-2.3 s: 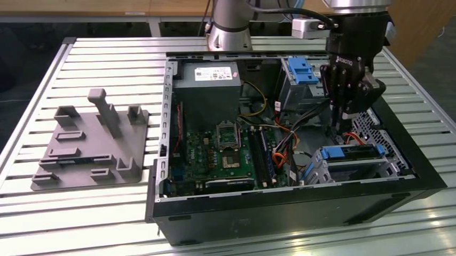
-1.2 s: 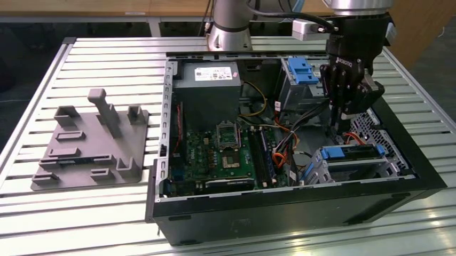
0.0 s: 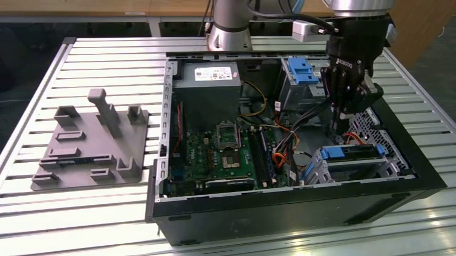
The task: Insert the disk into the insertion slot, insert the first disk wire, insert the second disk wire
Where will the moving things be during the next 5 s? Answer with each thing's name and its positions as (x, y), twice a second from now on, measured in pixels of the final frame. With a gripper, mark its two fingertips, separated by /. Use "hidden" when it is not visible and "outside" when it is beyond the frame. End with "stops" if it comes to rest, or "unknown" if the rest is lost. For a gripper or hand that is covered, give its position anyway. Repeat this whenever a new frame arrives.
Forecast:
gripper: (337, 129)/(339, 130) (337, 129)/(339, 131) (337, 129)/(339, 131) (339, 130)/(341, 131) (339, 130)/(340, 131) (341, 129)/(343, 131) (346, 130)/(348, 132) (349, 136)/(350, 137) stops

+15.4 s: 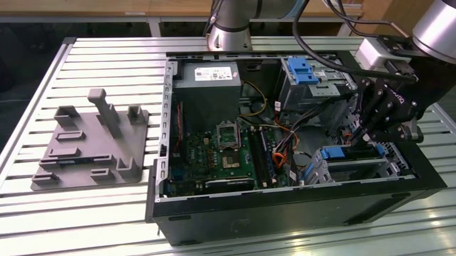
gripper: (355, 143)/(356, 145) (355, 144)/(356, 146) (354, 145)/(356, 147) (355, 145)/(356, 147) (355, 145)/(356, 148) (355, 146)/(356, 148) (355, 146)/(356, 148) (354, 147)/(356, 149) (354, 148)/(355, 150) (353, 145)/(357, 154) (354, 139)/(362, 153)

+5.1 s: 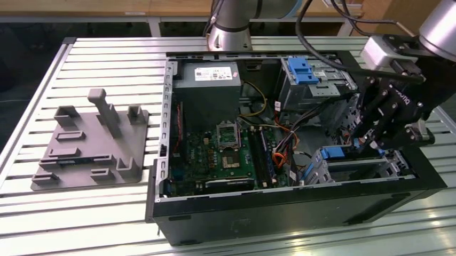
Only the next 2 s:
gripper: (356, 137)/(363, 152) (362, 129)/(371, 144) (371, 123)/(376, 131) (375, 122)/(376, 124) (376, 123)/(376, 123)

